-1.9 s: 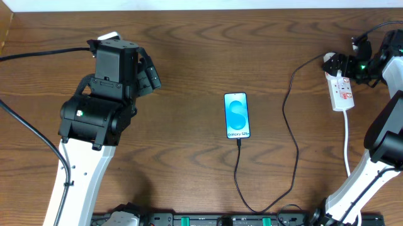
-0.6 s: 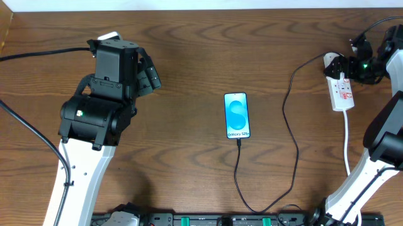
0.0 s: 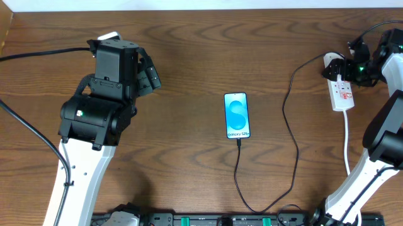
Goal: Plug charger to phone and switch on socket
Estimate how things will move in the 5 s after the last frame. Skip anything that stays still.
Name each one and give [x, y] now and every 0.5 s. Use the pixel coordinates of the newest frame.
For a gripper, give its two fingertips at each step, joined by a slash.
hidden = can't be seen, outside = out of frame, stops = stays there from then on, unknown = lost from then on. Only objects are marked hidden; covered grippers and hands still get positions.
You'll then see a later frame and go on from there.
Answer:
robot's left gripper: [110, 78]/[145, 66] [110, 78]/[145, 66] [110, 78]/[145, 66] [110, 78]/[145, 66] [110, 78]/[145, 66] [110, 78]/[145, 66] [110, 78]/[145, 66] [109, 83]/[144, 71] [105, 71]/[136, 56] [94, 102]/[120, 89] [93, 114]/[123, 106]
robot's right gripper: [323, 74]/[346, 78] [322, 74]/[344, 79] [321, 74]/[343, 80] [322, 72]/[345, 79] [349, 50]/[381, 57] [354, 45]/[389, 53] stops

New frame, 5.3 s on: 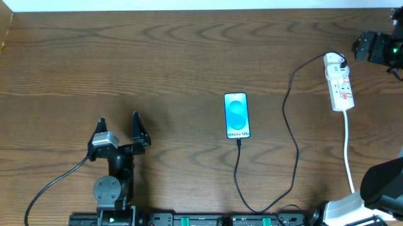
robot's left gripper: [104, 120]/[135, 113] [111, 130]/[141, 125] [113, 129]/[145, 127] stops
robot's right gripper: [354, 46]/[389, 53] [354, 46]/[389, 53] [354, 46]/[389, 53] [354, 46]/[389, 53] [354, 46]/[389, 53] [354, 46]/[389, 53] [355, 47]/[390, 55] [339, 41]/[374, 44] [324, 64]/[359, 65] [316, 95]/[353, 93] [308, 120]/[343, 119]

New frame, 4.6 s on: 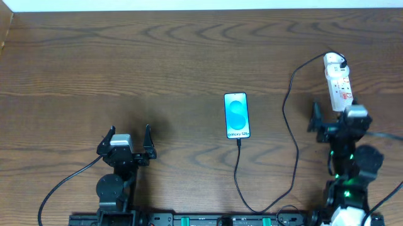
robot's right gripper: [314, 104]/[350, 103] [307, 122]/[342, 121] [308, 125]/[345, 126] [307, 125]/[344, 126] stops

